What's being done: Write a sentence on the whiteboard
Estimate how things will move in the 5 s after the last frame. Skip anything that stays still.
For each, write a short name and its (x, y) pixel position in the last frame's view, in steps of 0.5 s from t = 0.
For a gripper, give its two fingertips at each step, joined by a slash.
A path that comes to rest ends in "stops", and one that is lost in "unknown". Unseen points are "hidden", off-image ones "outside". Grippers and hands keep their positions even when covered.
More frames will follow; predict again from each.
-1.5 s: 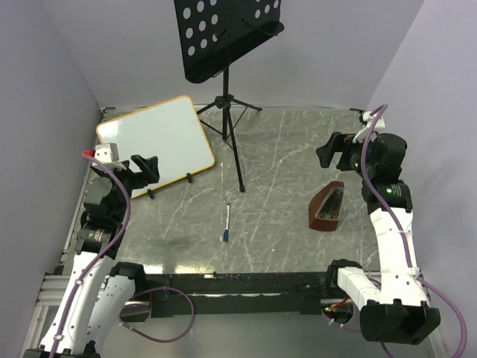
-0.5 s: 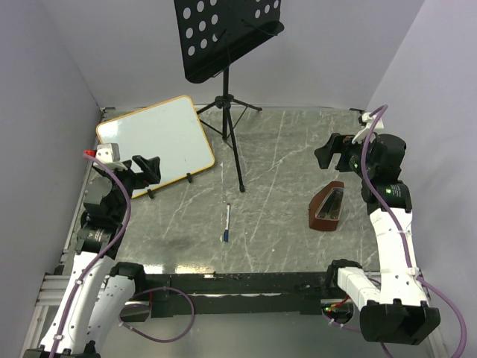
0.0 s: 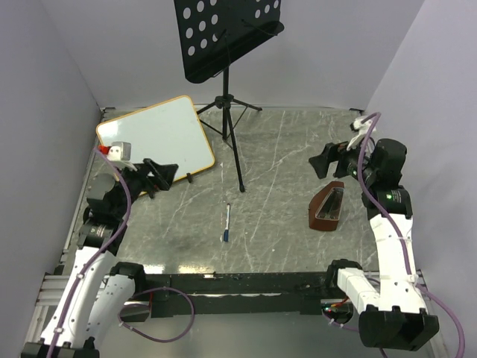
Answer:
white marker pen: (227, 219) hidden hidden hidden hidden hidden (252, 204) (263, 205) stops
robot's left gripper: (155, 164)/(177, 165) (213, 207)/(235, 212) (221, 218)/(241, 221) (222, 226)/(231, 228) (225, 227)/(230, 228) (227, 226)/(227, 226) (247, 214)/(247, 214) (256, 213)/(256, 213) (259, 213)/(259, 213) (248, 206)/(261, 221) (250, 213)/(258, 225)
robot's right gripper: (310, 158)/(334, 152) (293, 186)/(307, 168) (291, 193)/(304, 175) (290, 193)/(303, 175) (290, 194)/(302, 176) (289, 196)/(300, 177) (270, 205)/(275, 191) (262, 208)/(266, 199) (261, 205)/(262, 201) (260, 205)/(261, 204) (260, 206)/(260, 205)

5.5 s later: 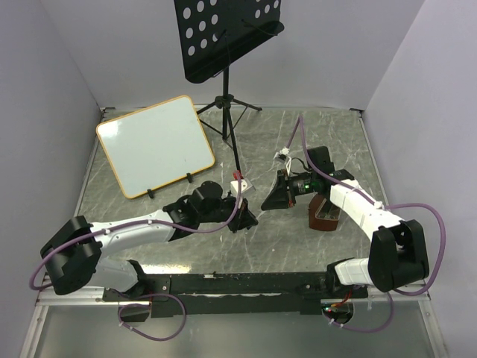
white marker pen: (267, 206) (266, 207) (265, 207) (263, 207) (264, 207) (264, 208) (264, 209) (263, 209) (268, 200) (270, 195) (271, 194)
blue marker cap: hidden hidden hidden (250, 220) hidden hidden hidden hidden hidden hidden (226, 230)
robot's left gripper: (257, 221)/(257, 221) (255, 220)/(255, 220) (256, 220)/(256, 221) (244, 213)/(252, 228) (256, 219)/(256, 220) (253, 220)/(254, 221) (251, 221)/(252, 221) (250, 220)/(250, 221) (233, 228)/(234, 228) (224, 228)/(225, 228) (213, 217)/(231, 218)
robot's right gripper: (261, 207)/(261, 206) (260, 212)/(260, 206) (259, 210)/(259, 209) (258, 208)/(258, 207) (259, 206)/(259, 205) (259, 209)/(259, 207) (259, 211)/(259, 209) (260, 210)/(260, 208) (272, 197)/(272, 195) (274, 193)/(274, 191) (274, 193)/(274, 191)

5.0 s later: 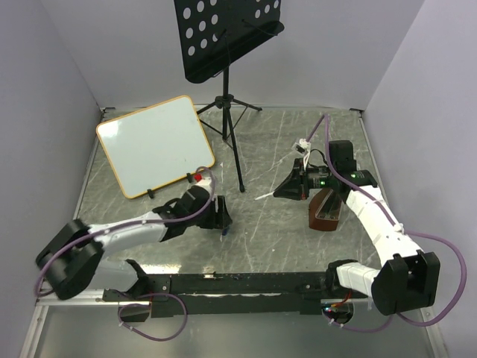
white marker pen: (271, 194) (271, 194) (270, 195) (269, 197) (267, 198) (267, 198) (267, 198) (265, 200) (265, 202) (266, 203) (269, 200)
yellow-framed whiteboard: (156, 146) (156, 146) (156, 146) (156, 146) (156, 146) (153, 143) (146, 133) (142, 129) (151, 145) (172, 158) (196, 167)
robot's left gripper: (215, 219)/(231, 221) (134, 161)/(156, 153) (101, 169)/(115, 155) (113, 165)/(124, 157) (122, 162)/(127, 158) (124, 153)/(124, 153) (117, 142)/(117, 141) (110, 132)/(110, 132) (129, 158)/(129, 158) (146, 165)/(146, 165) (162, 173)/(162, 173)

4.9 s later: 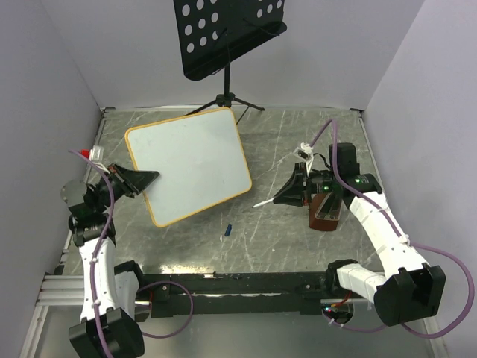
white marker pen: (268, 201) (272, 198) (274, 192) (277, 185) (279, 183) (279, 182) (272, 181) (265, 176) (263, 173) (261, 172) (258, 173)
yellow-framed whiteboard: (189, 166) (216, 172) (226, 176) (229, 178) (232, 176) (237, 176) (244, 180) stops
robot's left gripper: (157, 172)/(157, 172) (183, 176)/(183, 176) (201, 186)/(201, 186) (201, 183)/(201, 183) (200, 181)/(200, 181) (213, 186)/(214, 186) (218, 188)/(218, 188) stops
robot's right gripper: (273, 199)/(273, 197) (278, 196)/(278, 194) (280, 189)/(280, 187) (282, 184)/(283, 182) (285, 181)/(285, 179) (284, 178)/(285, 176) (274, 182)/(275, 179) (266, 176)/(267, 173) (266, 174)/(267, 171) (263, 173)/(264, 170) (260, 173)/(261, 170)

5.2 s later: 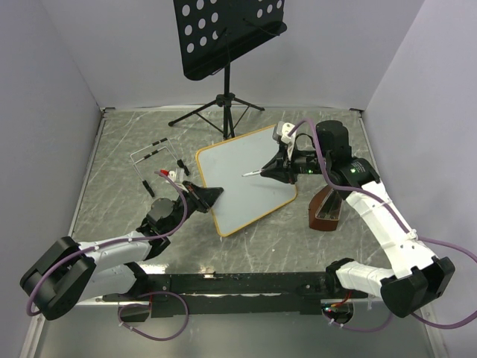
white marker pen: (258, 172) (256, 174) (253, 173) (253, 174) (252, 174) (251, 175) (250, 176) (250, 176) (249, 177) (245, 180) (242, 180)
robot's right gripper: (260, 173)/(261, 170) (259, 174)/(259, 171) (255, 173)/(256, 170) (255, 174)/(256, 171) (255, 174)/(256, 171) (253, 175)/(254, 173) (252, 176)/(253, 173) (252, 176)/(253, 173) (252, 176)/(252, 173) (246, 180)/(247, 177) (243, 180)/(244, 177)

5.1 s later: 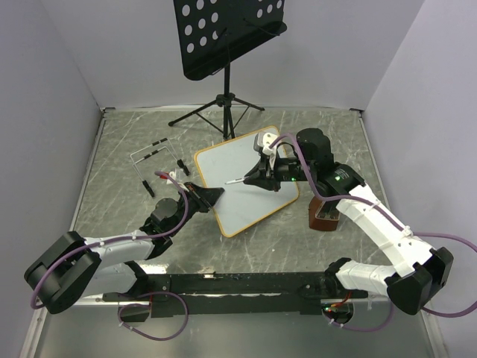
white marker pen: (241, 181) (237, 173) (233, 166) (231, 162) (231, 162) (231, 163) (233, 169) (235, 175) (234, 171) stops
robot's right gripper: (243, 180)/(244, 177) (242, 174)/(242, 171) (236, 164)/(237, 162) (230, 160)/(231, 157) (231, 163)/(232, 160) (230, 163)/(231, 160) (233, 170)/(234, 167) (234, 177)/(235, 174) (233, 173)/(234, 170) (233, 167)/(234, 164) (233, 169)/(234, 166)

